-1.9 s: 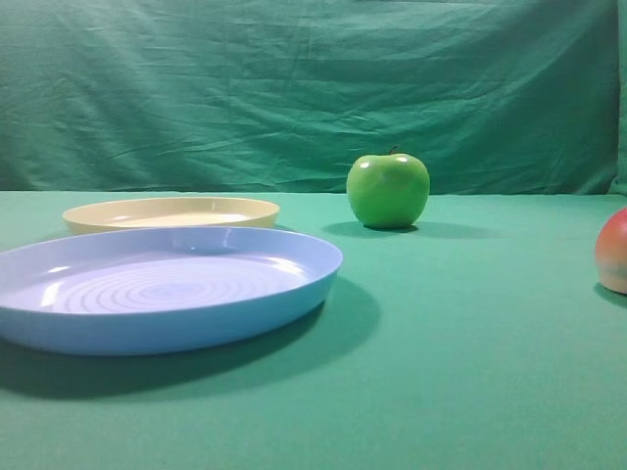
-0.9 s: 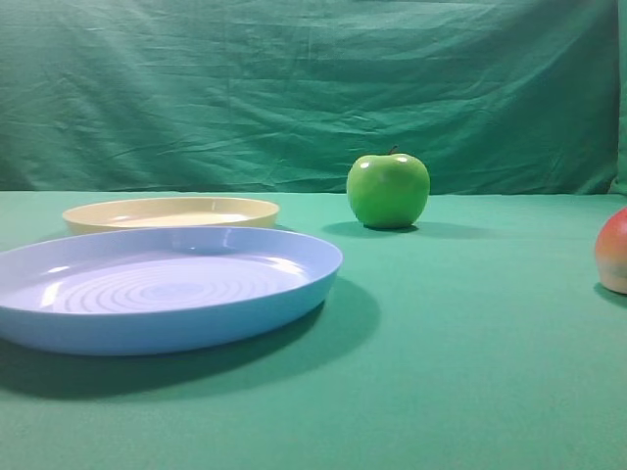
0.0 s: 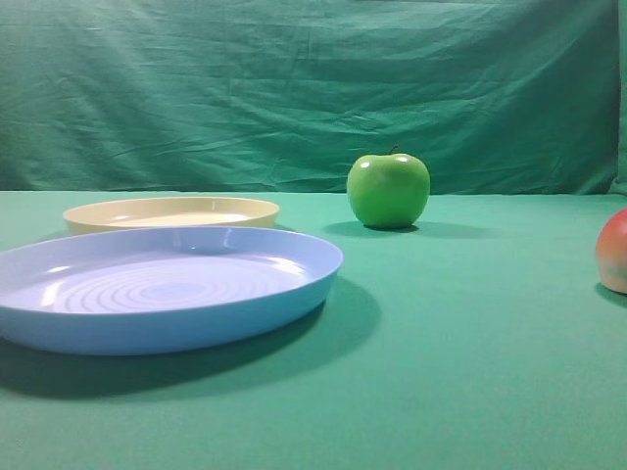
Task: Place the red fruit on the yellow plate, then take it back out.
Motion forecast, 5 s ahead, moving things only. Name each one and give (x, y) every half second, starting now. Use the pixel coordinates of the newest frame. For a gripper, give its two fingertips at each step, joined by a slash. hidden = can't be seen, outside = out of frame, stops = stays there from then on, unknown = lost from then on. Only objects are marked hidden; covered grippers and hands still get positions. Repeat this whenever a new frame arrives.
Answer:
red and yellow fruit: (619, 251) (619, 251) (619, 251) (619, 251) (556, 155) (491, 55) (285, 5) (189, 133) (171, 193) (168, 200) (168, 200)
black robot gripper: outside outside outside outside outside (432, 37)/(482, 29) outside (151, 177)/(196, 164) (128, 208)/(207, 195) (150, 116)/(211, 118) outside

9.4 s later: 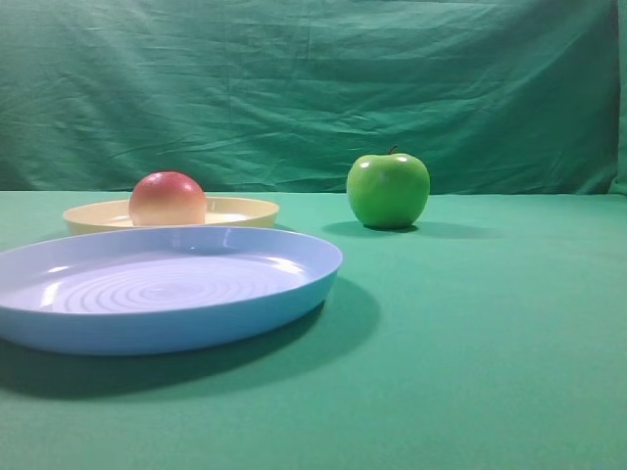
red and yellow fruit: (168, 200) (168, 200) (168, 200) (168, 200) (168, 200) (168, 200) (168, 200) (168, 200) (168, 200) (173, 200) (182, 97)
black robot gripper: outside outside outside outside outside (307, 17)/(320, 22) (212, 67)/(231, 72) (134, 124)/(207, 127) (123, 182)/(210, 180) (142, 215)/(202, 204) (158, 119)/(203, 105)

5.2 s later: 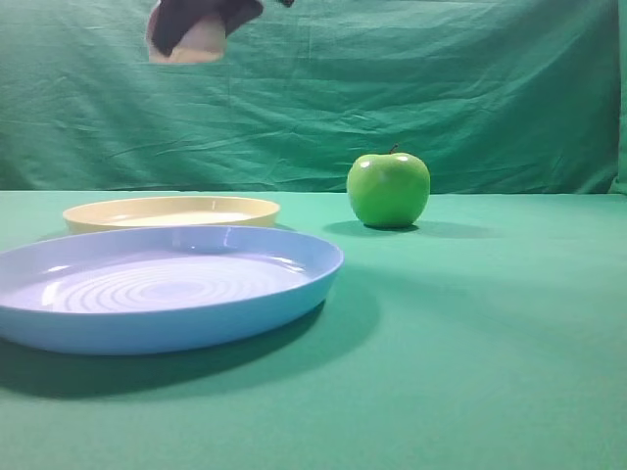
red and yellow fruit: (186, 32) hidden hidden (610, 93) (620, 204) (622, 245) (625, 260) stops
black robot gripper: (162, 54)/(206, 41) outside outside (608, 122)/(625, 115) (611, 228)/(625, 221) (587, 237)/(625, 236) (580, 240)/(625, 240) outside outside outside outside

